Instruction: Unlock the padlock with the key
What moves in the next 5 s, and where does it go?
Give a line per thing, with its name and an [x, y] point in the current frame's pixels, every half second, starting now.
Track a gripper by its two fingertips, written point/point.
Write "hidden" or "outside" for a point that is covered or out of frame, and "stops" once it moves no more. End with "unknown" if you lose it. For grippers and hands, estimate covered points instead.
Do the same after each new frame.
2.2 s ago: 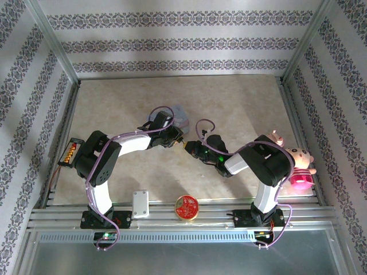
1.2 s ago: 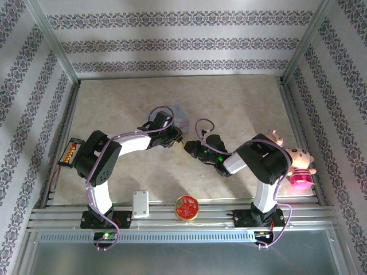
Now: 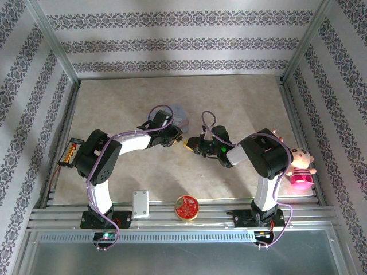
small metal key: [184, 143] [184, 143] [185, 143] [185, 143] [186, 143] [186, 143] [186, 142] [183, 140] [186, 137] [188, 141] [193, 143]
robot's right gripper: [185, 143]/[185, 143] [186, 144]/[186, 144] [186, 143]/[186, 143] [186, 143]/[186, 143] [187, 144]/[187, 144] [188, 143]/[188, 144] [186, 143]/[186, 143] [184, 141]/[184, 141] [187, 136]/[187, 136] [190, 142]/[190, 142] [194, 143]/[194, 143]

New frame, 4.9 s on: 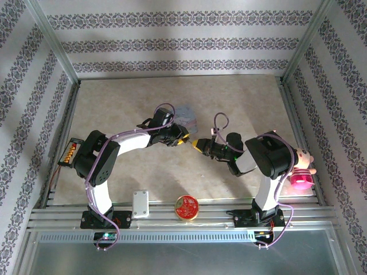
small metal key: [191, 143] [200, 145] [195, 142] [189, 141] [188, 142] [189, 140] [191, 141] [193, 142] [194, 143] [190, 139] [190, 138]
robot's right gripper: [193, 143]/[193, 143] [203, 148]/[203, 149] [195, 143]/[195, 143] [190, 145]/[190, 145] [190, 143]/[190, 143] [191, 141]/[191, 141] [191, 142]/[191, 142] [193, 143]/[193, 143] [195, 144]/[195, 144] [192, 141]/[192, 141] [192, 139]/[192, 139]

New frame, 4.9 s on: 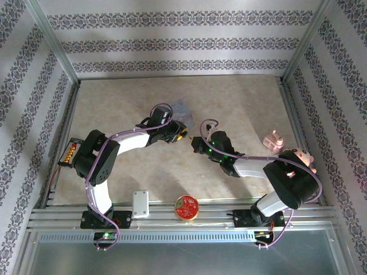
small metal key: [190, 138] [189, 138] [189, 137] [189, 136] [189, 136] [188, 136] [186, 134] [186, 133] stops
robot's right gripper: [192, 139]/[192, 139] [192, 139]/[192, 139] [192, 138]/[192, 138] [191, 137]/[192, 137] [190, 138]/[191, 138] [188, 136]/[188, 136] [185, 134]/[185, 134] [185, 133]/[185, 133] [187, 130]/[187, 130] stops

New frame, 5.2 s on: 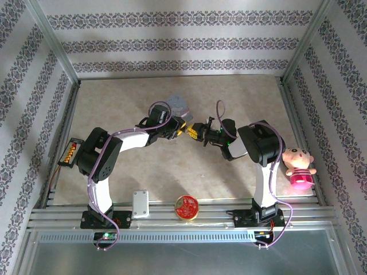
light blue tin box: [173, 114] [179, 116] [179, 117] [179, 117] [179, 117] [176, 116] [172, 115] [171, 115] [170, 114] [171, 115] [174, 118]
small black padlock: [183, 128] [187, 134] [187, 136] [186, 136] [186, 136] [183, 135] [179, 133] [179, 132] [178, 131] [180, 131] [183, 135]
small metal key: [187, 132] [190, 138] [190, 139] [189, 140] [189, 140] [186, 138] [182, 137] [182, 137] [181, 135] [183, 137] [185, 140]
robot's left gripper: [183, 129]/[185, 125] [187, 135]/[189, 131] [185, 136]/[188, 132] [185, 136]/[188, 133] [185, 137]/[188, 133] [183, 135]/[186, 132] [178, 133]/[181, 130] [180, 135]/[186, 127] [172, 141]/[184, 128] [154, 124]/[171, 115] [148, 111]/[167, 105]
robot's right gripper: [189, 127]/[189, 129] [197, 130]/[197, 134] [193, 133]/[197, 134] [191, 142]/[195, 142] [189, 140]/[191, 140] [187, 139]/[187, 139] [182, 136]/[182, 136] [181, 136]/[181, 136] [182, 135]/[182, 135] [181, 131]/[181, 131] [188, 140]/[188, 140]

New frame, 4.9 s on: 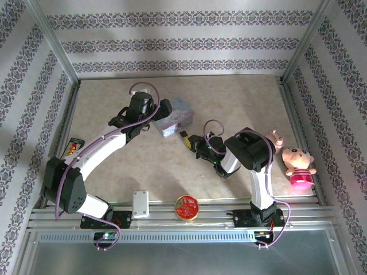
small black padlock: [183, 133] [183, 139] [183, 139] [183, 139] [183, 138] [182, 138] [180, 138] [177, 136] [175, 136] [177, 136] [178, 135]
small metal key: [185, 139] [185, 144] [185, 144] [185, 144] [184, 144] [183, 144] [181, 143] [176, 143] [174, 144] hidden [178, 141]
robot's left gripper: [149, 112]/[167, 106] [148, 111]/[167, 105] [147, 113]/[166, 108] [147, 124]/[166, 122] [146, 123]/[165, 121] stops
robot's right gripper: [187, 138]/[187, 138] [188, 146]/[189, 150] [195, 131]/[200, 135] [187, 137]/[191, 139] [185, 137]/[189, 139] [183, 136]/[187, 137] [182, 136]/[186, 138] [179, 136]/[185, 137] [174, 137]/[183, 138] [177, 139]/[182, 140] [182, 137]/[182, 138]

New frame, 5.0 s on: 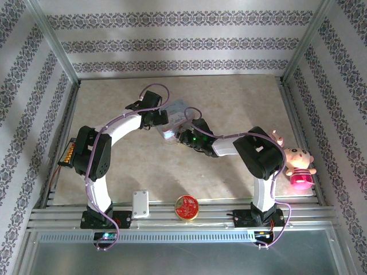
small black padlock: [178, 135] [179, 132] [180, 130] [182, 126] [183, 122] [185, 119] [186, 128] [183, 135] [182, 135] hidden hidden
small metal key: [178, 141] [178, 139] [178, 137] [181, 132] [184, 127] [188, 123] [185, 132] [179, 139] [179, 139] hidden hidden
robot's right gripper: [182, 137]/[182, 138] [183, 135]/[183, 135] [183, 132]/[183, 132] [186, 128]/[186, 128] [188, 124]/[188, 124] [189, 120]/[189, 120] [190, 129]/[190, 129] [191, 138]/[191, 138] [183, 132]/[191, 136] [180, 137]/[190, 139] [181, 135]/[190, 137]

